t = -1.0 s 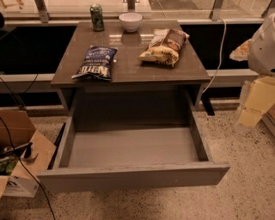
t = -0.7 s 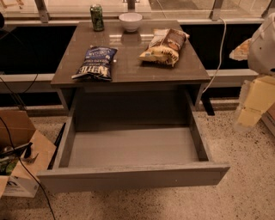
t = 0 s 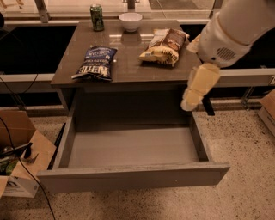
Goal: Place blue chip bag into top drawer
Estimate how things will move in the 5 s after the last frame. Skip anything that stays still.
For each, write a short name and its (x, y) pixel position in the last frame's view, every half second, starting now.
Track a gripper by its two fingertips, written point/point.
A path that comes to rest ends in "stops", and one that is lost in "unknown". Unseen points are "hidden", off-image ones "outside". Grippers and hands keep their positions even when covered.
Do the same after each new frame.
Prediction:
blue chip bag: (96, 64) (96, 64) (96, 64) (96, 64) (96, 64) (96, 64) (95, 63) (93, 62) (91, 62) (96, 61) (107, 72)
robot gripper: (186, 107)/(188, 48) (160, 97)/(169, 45) (129, 90)/(144, 45) (129, 91)/(144, 46) (119, 93)/(137, 49) (94, 91)/(115, 50) (83, 87)/(103, 51) (80, 82)/(97, 54) (85, 76)/(95, 61) (94, 72)/(99, 64) (108, 81)/(112, 75)

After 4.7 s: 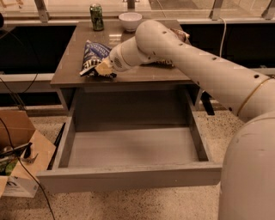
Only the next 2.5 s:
blue chip bag: (98, 60) (112, 78) (127, 97) (135, 116) (128, 137) (123, 151)
robot gripper: (97, 70)/(100, 65) (114, 86)/(117, 81) (131, 102)/(134, 96) (139, 118)/(142, 112) (127, 135)/(130, 129) (119, 146)/(122, 141)

